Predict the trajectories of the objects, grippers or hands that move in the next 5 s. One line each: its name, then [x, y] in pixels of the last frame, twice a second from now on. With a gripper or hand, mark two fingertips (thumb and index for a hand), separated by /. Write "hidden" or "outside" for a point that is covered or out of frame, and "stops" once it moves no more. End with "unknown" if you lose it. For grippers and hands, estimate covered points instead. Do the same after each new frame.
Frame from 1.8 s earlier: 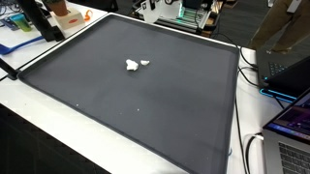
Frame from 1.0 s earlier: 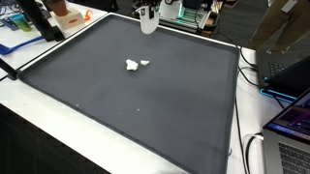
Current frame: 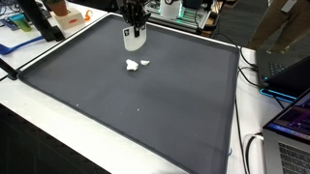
white dough scraper with markers: [135, 38] [131, 46] [130, 50] [130, 54] [130, 55] [130, 56] [128, 58] [129, 58] [124, 61] [113, 63] [124, 57]
large white dough lump: [132, 65] [132, 65] [132, 65] [132, 66] [132, 66] [132, 66] [131, 66] [131, 67] [129, 69] [127, 70] [126, 70]
gripper: [136, 36]/[137, 37] [132, 45]/[133, 45] [132, 50]/[132, 50] [131, 52]/[132, 53] [131, 53]/[132, 53] [131, 54]/[132, 54] [129, 55]/[130, 55] [130, 58]/[130, 58] [125, 61]/[125, 61] [113, 63]/[113, 63] [123, 57]/[124, 57]

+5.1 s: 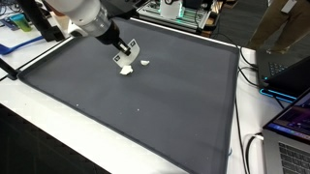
white dough scraper with markers: [127, 55] [135, 44] [144, 18] [146, 16] [153, 12] [160, 9] [221, 8] [284, 8] hidden hidden hidden
human hand: outside outside outside [284, 14]/[286, 18] [232, 13]/[234, 19] [181, 11]/[181, 20] [224, 11]/[225, 18] [289, 10]/[290, 16] outside outside outside
gripper: [128, 53]/[128, 53] [135, 43]/[135, 43] [145, 13]/[146, 13] [146, 12]/[147, 12] [152, 3]/[153, 3] [155, 0]/[156, 0] outside [130, 3]/[147, 5] outside/[141, 1] outside [122, 7]/[139, 12]

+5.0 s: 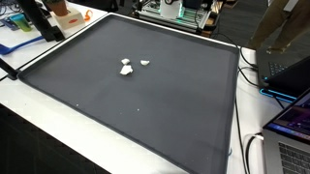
gripper: [122, 7]/[139, 12] [112, 16]/[127, 22] [126, 31]/[142, 36] [127, 32]/[143, 37] [126, 29]/[143, 34] [120, 21]/[138, 27] [123, 22]/[141, 29] [123, 20]/[139, 27] [129, 33]/[141, 42] [131, 36]/[143, 46] [133, 42]/[145, 52]

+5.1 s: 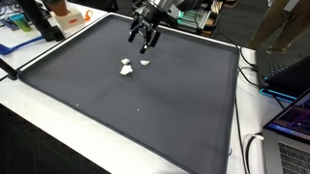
gripper: [131, 43]/[142, 54] [119, 44]/[129, 56] [114, 42]/[125, 54] [114, 41]/[125, 53] [120, 39]/[133, 50] [121, 37]/[134, 48] [122, 37]/[135, 48] [117, 34]/[130, 44] [115, 32]/[128, 42] [118, 30]/[130, 39] [109, 35]/[119, 46]

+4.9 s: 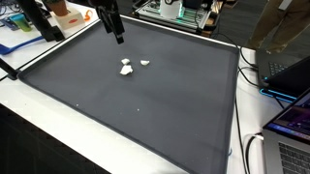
white dough scraper with markers: hidden hidden hidden hidden hidden hidden hidden hidden [308, 8] [306, 16] [303, 14]
gripper: [111, 34]/[121, 44] [109, 37]/[120, 48] [109, 35]/[117, 45] [110, 46]/[117, 56] [111, 47]/[118, 58] [114, 51]/[124, 61] [108, 59]/[121, 68] [112, 57]/[130, 63] [122, 29]/[140, 33] [128, 26]/[145, 29] [161, 8]/[183, 6]

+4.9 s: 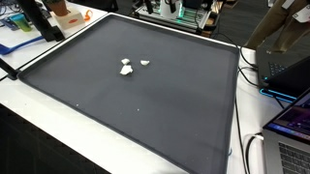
white dough scraper with markers: [303, 14] [303, 12] [295, 9] [286, 8] [287, 9] [288, 8] hidden hidden hidden hidden [194, 0]
human hand: outside outside [302, 10]/[300, 16] [291, 11]/[292, 16] [293, 12]/[292, 17] [293, 11]/[292, 16] outside outside outside [235, 0]/[234, 2] [205, 1]/[202, 3]
gripper: [151, 15]/[171, 14] [166, 6]/[189, 2] [166, 6]/[189, 2] outside outside outside outside outside outside outside outside

